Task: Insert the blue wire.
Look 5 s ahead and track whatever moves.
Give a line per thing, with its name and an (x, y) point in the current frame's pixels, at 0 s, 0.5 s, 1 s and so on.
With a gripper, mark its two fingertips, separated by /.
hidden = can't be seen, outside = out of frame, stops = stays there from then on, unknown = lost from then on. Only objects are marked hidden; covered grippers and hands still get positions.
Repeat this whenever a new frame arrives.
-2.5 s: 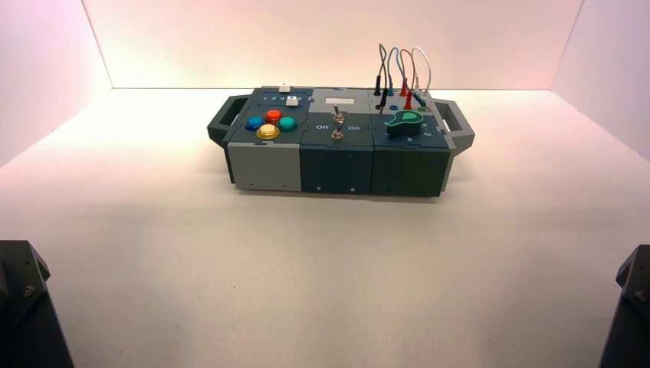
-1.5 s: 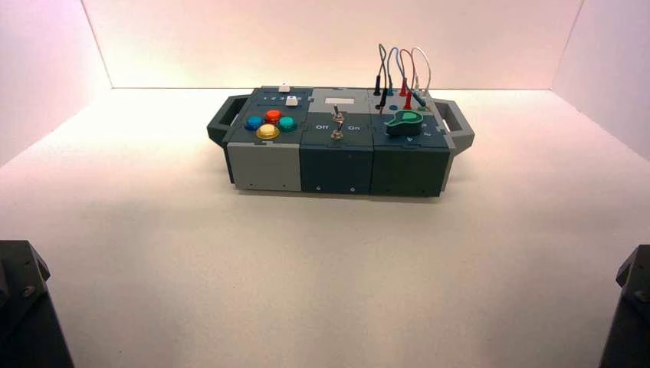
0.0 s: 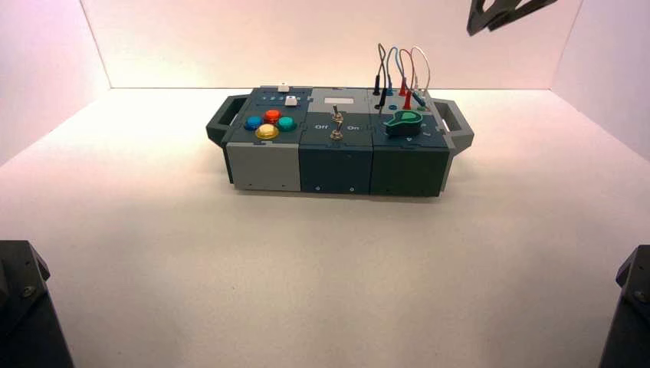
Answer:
blue wire plug: (418, 99) (418, 99) (418, 99) (418, 99) (418, 99) (418, 99) (418, 99) (419, 98) (413, 92) (402, 91) (394, 95)
robot's right gripper: (467, 23)/(513, 16) (427, 69)/(475, 55) (414, 96)/(453, 72) (405, 102)/(441, 78) (401, 95)/(432, 73) (399, 100)/(428, 79) (403, 98)/(425, 81) (415, 95)/(416, 95) (411, 77)/(412, 77) (395, 85)/(396, 85) (391, 86)/(392, 86)

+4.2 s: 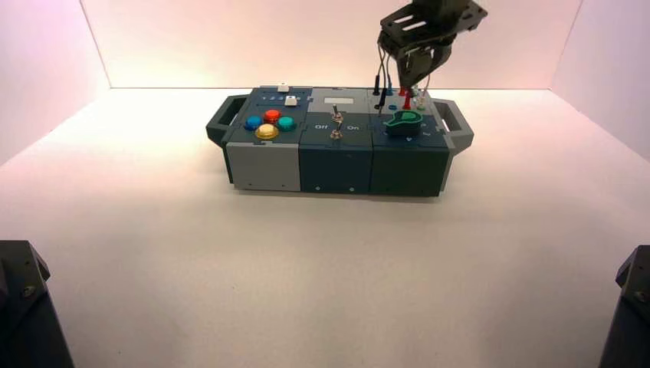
blue wire plug: (408, 88) (397, 92) (395, 97) (396, 94) (394, 91) (392, 92) stops
robot's right gripper: (405, 81)/(406, 80) (392, 82)/(392, 82) (395, 89)/(395, 89) (392, 86)/(393, 86) (391, 74)/(391, 74) (388, 83)/(388, 83) (386, 83)/(386, 83) (385, 84)/(385, 83) (386, 87)/(387, 87) (391, 89)/(391, 89) (393, 91)/(393, 91)

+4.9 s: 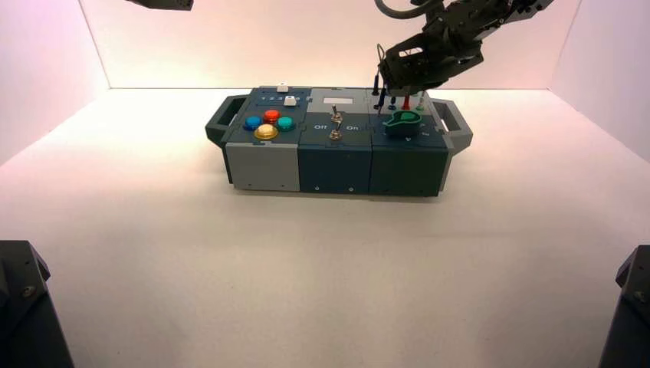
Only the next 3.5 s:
robot's right gripper: (392, 92)/(392, 91) (391, 96)/(391, 96) (392, 100)/(392, 100) (383, 110)/(400, 104) (385, 109)/(413, 100) (402, 86)/(432, 77) (424, 62)/(457, 54) (441, 38)/(475, 29)

